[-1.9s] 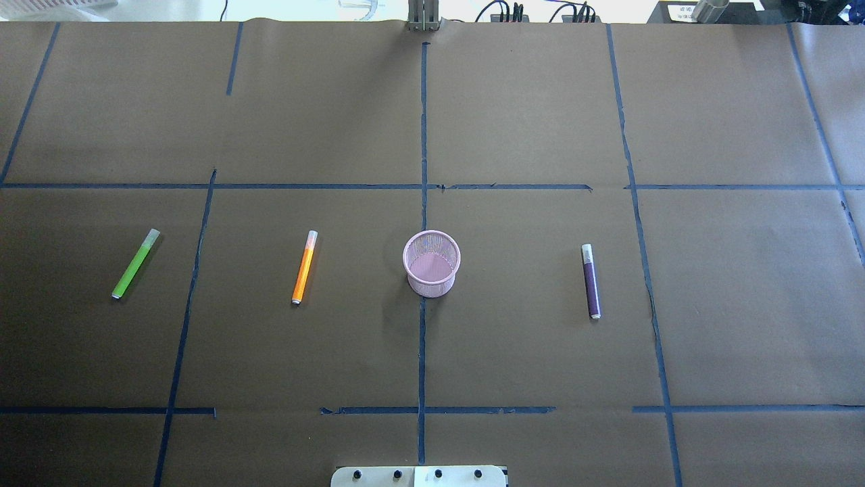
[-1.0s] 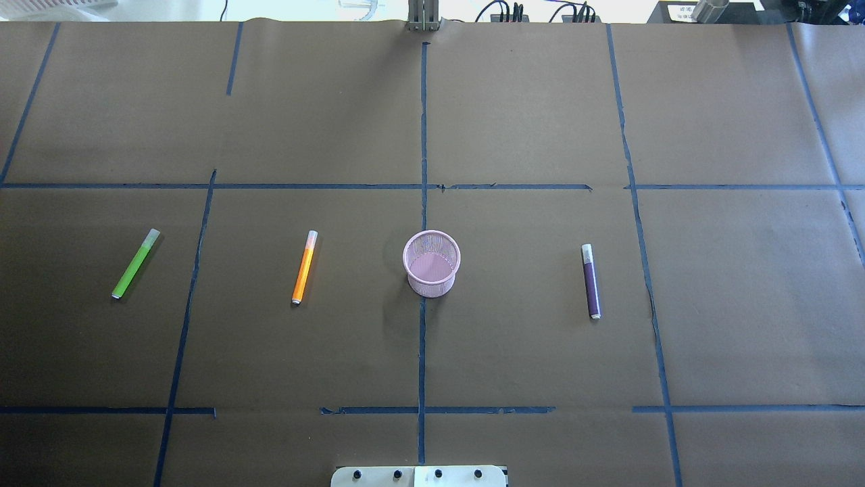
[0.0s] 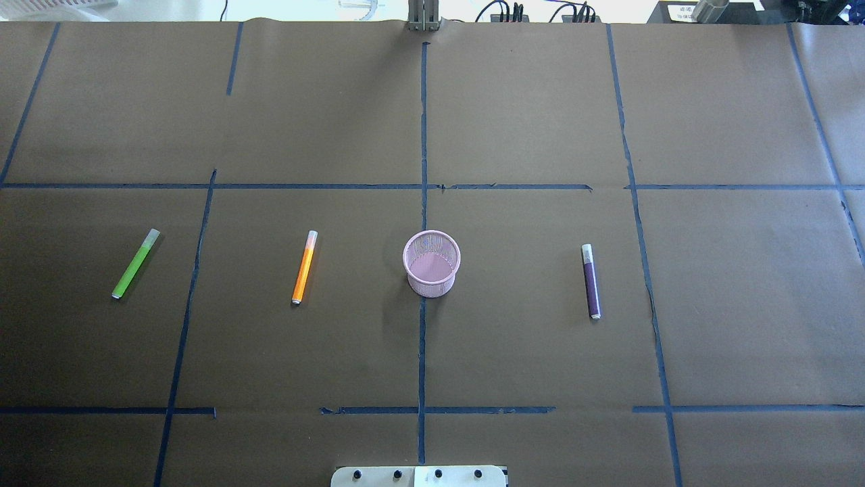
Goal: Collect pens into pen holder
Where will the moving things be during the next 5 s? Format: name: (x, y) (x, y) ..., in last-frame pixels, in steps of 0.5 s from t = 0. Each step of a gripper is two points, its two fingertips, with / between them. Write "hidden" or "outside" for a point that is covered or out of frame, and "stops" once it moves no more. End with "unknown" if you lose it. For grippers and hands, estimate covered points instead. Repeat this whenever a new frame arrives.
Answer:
green pen: (135, 264) (135, 264) (135, 264) (135, 264) (135, 264) (135, 264) (135, 264) (135, 264) (164, 245) (202, 220) (239, 195)
robot's left gripper: outside outside outside (41, 253)/(84, 268) (88, 251)/(124, 264) (122, 261)/(149, 271) (129, 264)/(149, 273) (131, 262)/(148, 269) (132, 264)/(141, 268) (147, 254)/(155, 257) (242, 198)/(251, 199)

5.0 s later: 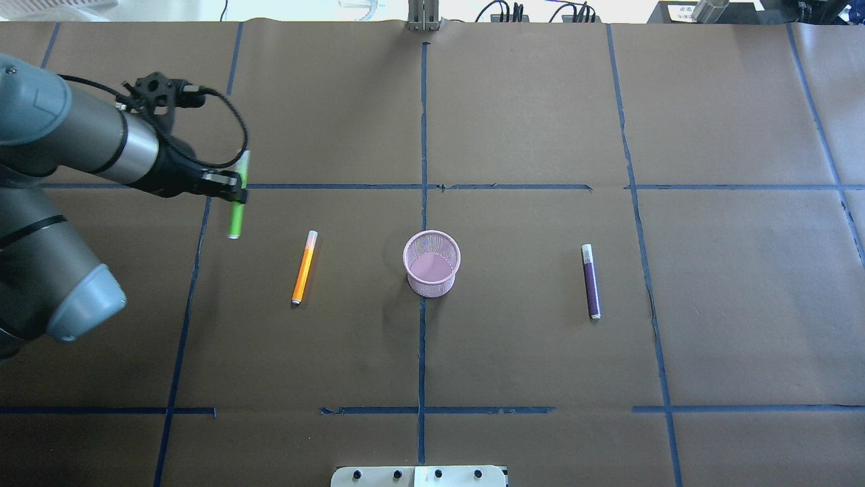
green pen: (239, 195) (361, 221) (419, 229) (425, 216) (428, 223) (427, 256) stops
robot's left gripper: (242, 198)/(251, 199) (370, 214)/(380, 216) (425, 240)/(435, 242) (415, 205)/(425, 206) (428, 217)/(437, 218) (418, 221)/(449, 225) (411, 210)/(462, 215) (342, 205)/(389, 211) (260, 195)/(310, 198) (210, 207)/(264, 218) (202, 213)/(256, 226)

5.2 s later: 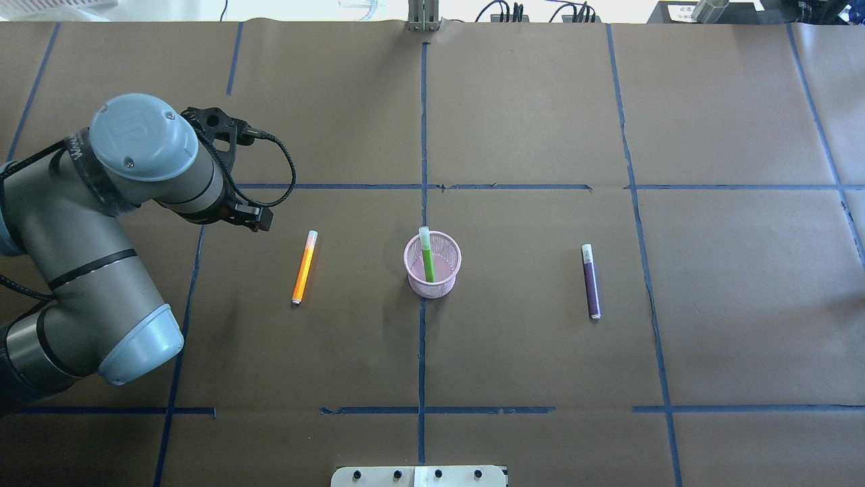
yellow pen: hidden hidden hidden hidden (837, 237) (711, 211) (570, 208) (463, 233) (446, 245) (448, 244) (432, 254)
robot's left gripper: (201, 213)/(255, 226) (201, 214)/(255, 227) (202, 213)/(256, 227) (202, 212)/(256, 225) (203, 211)/(257, 225) (203, 211)/(258, 225) (204, 212)/(259, 225) (206, 213)/(261, 226) (206, 213)/(262, 226) (208, 214)/(264, 228) (231, 222)/(285, 236)
robot's right gripper: outside outside outside outside (839, 238)/(847, 237) (698, 207)/(706, 207) (557, 204)/(566, 203) (456, 230)/(467, 230) (440, 239)/(451, 240) (438, 237)/(458, 238) (424, 231)/(476, 236)

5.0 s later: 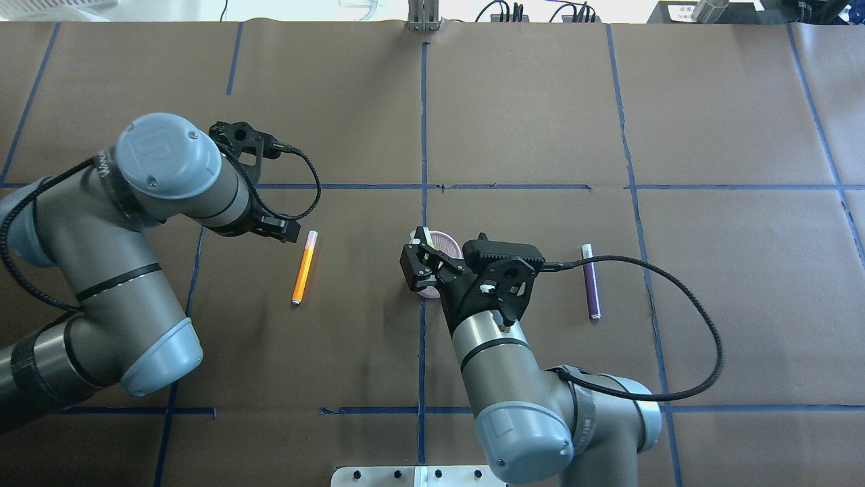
orange pen: (304, 266) (304, 266) (304, 266) (304, 266) (304, 266) (305, 266) (312, 262) (349, 234) (393, 214) (419, 218) (413, 216)
robot's left gripper: (231, 222)/(285, 236) (265, 241)/(314, 251) (282, 252)/(322, 259) (292, 253)/(324, 258) (294, 256)/(320, 260) (299, 260)/(314, 262) (308, 258)/(317, 259) (350, 233)/(359, 235) (401, 207)/(411, 207) (415, 207)/(425, 207) (404, 209)/(413, 208)
robot's right gripper: (424, 231)/(476, 236) (453, 245)/(510, 251) (526, 246)/(579, 255) (623, 252)/(679, 255) (649, 259)/(706, 255) (650, 257)/(708, 254) (658, 250)/(716, 249) (675, 244)/(733, 244) (689, 242)/(747, 241) stops

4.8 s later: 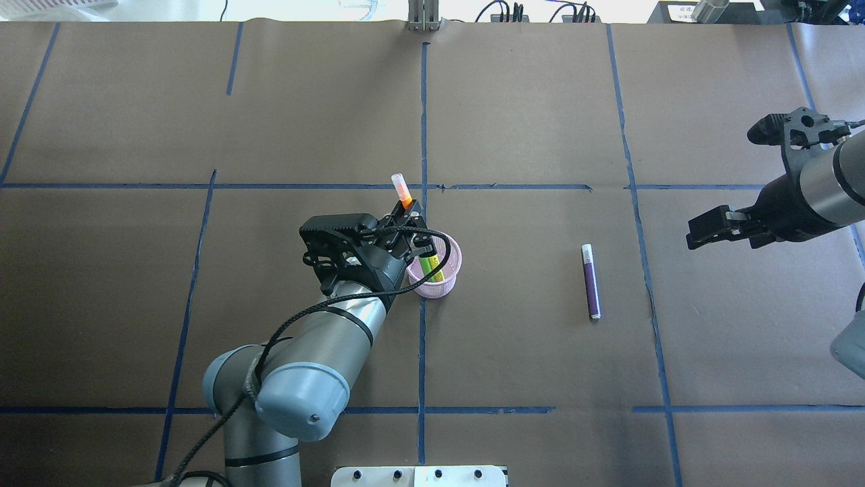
orange pen: (412, 212) (415, 223) (420, 237) (426, 254) stops
purple pen: (591, 281) (591, 281) (591, 281) (591, 281) (591, 281) (591, 281) (591, 281) (591, 281) (591, 281) (585, 277) (570, 266)
robot's left gripper: (406, 206)/(416, 205) (408, 216)/(418, 216) (408, 226)/(429, 225) (410, 227)/(464, 229) (364, 216)/(416, 221) (318, 221)/(372, 228) (311, 223)/(366, 229) (306, 226)/(361, 233) (285, 233)/(340, 239) (279, 236)/(334, 243) (276, 238)/(331, 244)
robot's right gripper: (690, 243)/(748, 241) (689, 243)/(747, 242) (690, 243)/(747, 242) (674, 241)/(731, 241) (604, 241)/(658, 245) (558, 246)/(610, 250) (565, 255)/(613, 258) (565, 269)/(608, 271) (567, 273)/(605, 274) (572, 276)/(601, 277) (584, 277)/(593, 277)

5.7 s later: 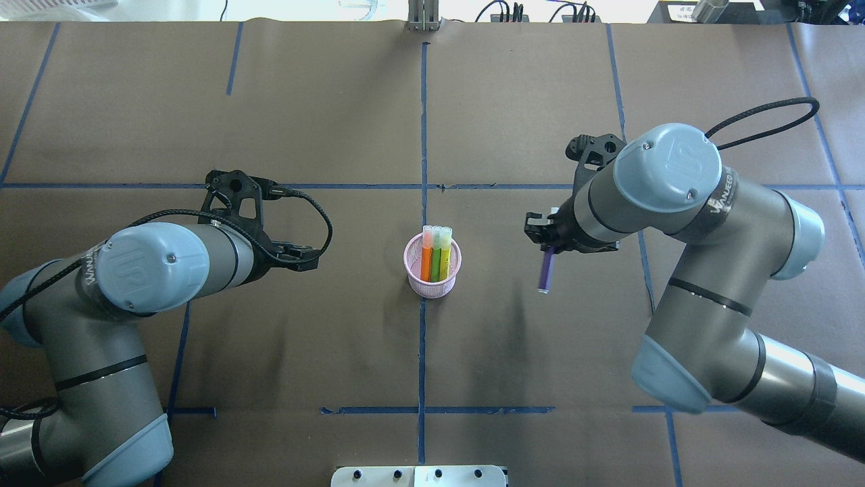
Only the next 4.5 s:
purple pen: (549, 250) (485, 244) (466, 236) (452, 232) (450, 234) (450, 237) (450, 239) hidden (449, 261) (449, 261)
robot's left gripper: (253, 242)/(307, 252) (213, 231)/(266, 246) (178, 223)/(231, 240) (176, 224)/(228, 242) (176, 224)/(228, 242) (176, 224)/(228, 242) (173, 225)/(226, 243) (173, 226)/(225, 244) (167, 228)/(220, 246) (120, 204)/(172, 225)
robot's right gripper: (545, 246)/(555, 248) (480, 239)/(490, 241) (461, 232)/(472, 234) (450, 224)/(461, 226) (443, 228)/(453, 230) (444, 231)/(455, 233) (446, 233)/(458, 234) (431, 229)/(473, 235) (462, 216)/(524, 222) (558, 174)/(619, 174)

